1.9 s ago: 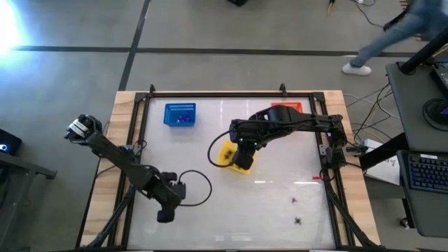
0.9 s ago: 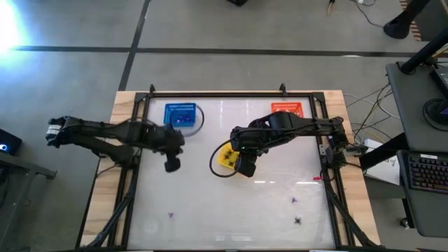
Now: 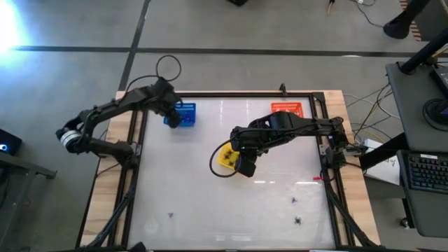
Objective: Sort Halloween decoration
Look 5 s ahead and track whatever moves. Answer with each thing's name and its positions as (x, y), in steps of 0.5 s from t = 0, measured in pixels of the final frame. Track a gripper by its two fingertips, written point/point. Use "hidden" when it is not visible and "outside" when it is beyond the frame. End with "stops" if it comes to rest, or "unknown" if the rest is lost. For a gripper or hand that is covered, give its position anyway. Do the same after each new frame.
robot's left gripper: (176, 113)/(176, 113) (177, 113)/(177, 114) (174, 110)/(176, 114) (177, 91)/(180, 96) (176, 88)/(179, 93) (176, 88)/(179, 93) (176, 88)/(178, 93) (174, 92)/(177, 96) (175, 95)/(178, 100) stops
robot's right gripper: (242, 156)/(244, 151) (242, 156)/(244, 152) (245, 165)/(248, 161) (261, 185)/(265, 182) (273, 208)/(279, 208) (282, 222)/(288, 223) (295, 223)/(300, 223) (298, 221)/(303, 221) (295, 222)/(299, 222) stops

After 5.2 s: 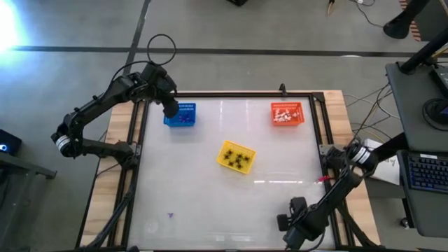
robot's right gripper: (300, 221)/(300, 221) (300, 222)/(300, 222) (299, 222)/(301, 222) (299, 220)/(303, 220) (300, 217)/(305, 217) (299, 221)/(304, 221) (303, 222)/(307, 222) (305, 222)/(306, 221) (306, 224)/(306, 224) (300, 223)/(300, 223) (277, 205)/(277, 205)

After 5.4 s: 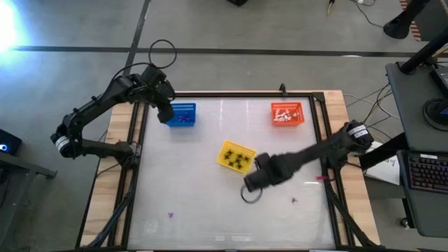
robot's left gripper: (170, 103)/(172, 108) (170, 103)/(172, 108) (170, 102)/(173, 107) (169, 102)/(173, 110) (173, 128)/(175, 135) (171, 152)/(174, 158) (168, 168)/(173, 174) (167, 190)/(173, 195) (170, 207)/(176, 213) (169, 214)/(175, 220) (168, 212)/(173, 217)
robot's right gripper: (263, 179)/(263, 179) (244, 156)/(245, 156) (242, 156)/(242, 156) (239, 157)/(243, 154) (245, 136)/(250, 133) (254, 127)/(258, 123) (258, 120)/(261, 115) stops

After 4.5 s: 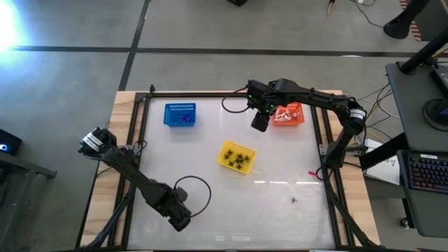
robot's left gripper: (169, 214)/(175, 220) (168, 212)/(173, 217) (171, 214)/(175, 219) (170, 215)/(172, 216) (173, 220)/(173, 220) (179, 207)/(179, 207) (182, 174)/(182, 174) (184, 142)/(184, 142) (179, 118)/(179, 118) (177, 112)/(178, 113) (177, 111)/(179, 114)
robot's right gripper: (260, 118)/(263, 113) (260, 118)/(263, 113) (260, 118)/(263, 113) (260, 118)/(263, 113) (260, 118)/(262, 113) (260, 118)/(262, 113) (260, 118)/(262, 113) (260, 118)/(263, 113) (260, 118)/(263, 114) (257, 123)/(261, 119) (258, 140)/(263, 136)

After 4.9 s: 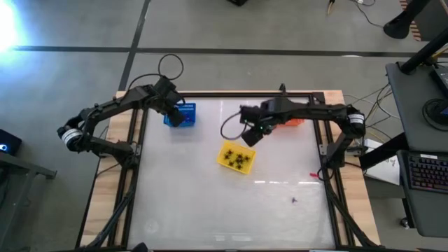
robot's right gripper: (257, 135)/(261, 131) (268, 163)/(273, 160) (276, 182)/(283, 181) (282, 191)/(290, 190) (287, 201)/(295, 201) (291, 201)/(298, 201) (291, 201)/(297, 201) (293, 201)/(295, 201) (293, 202)/(293, 202) (278, 196)/(278, 196) (263, 179)/(263, 179)

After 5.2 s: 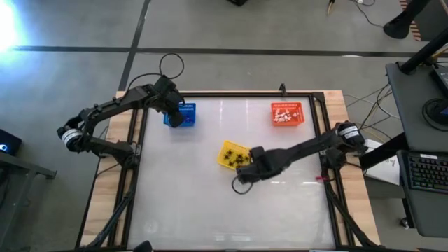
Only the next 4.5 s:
robot's left gripper: (179, 110)/(181, 113) (179, 110)/(181, 113) (179, 109)/(181, 113) (174, 105)/(176, 108) (168, 102)/(170, 105) (164, 102)/(166, 105) (162, 104)/(164, 108) (161, 105)/(164, 108) (160, 108)/(163, 112) (159, 117)/(161, 120)
robot's right gripper: (256, 170)/(256, 170) (237, 152)/(237, 152) (225, 129)/(225, 129) (217, 107)/(217, 107) (206, 106)/(206, 106) (193, 110)/(193, 110) (189, 112)/(189, 112) (188, 113)/(190, 112) (198, 117)/(200, 115) (224, 126)/(226, 124)

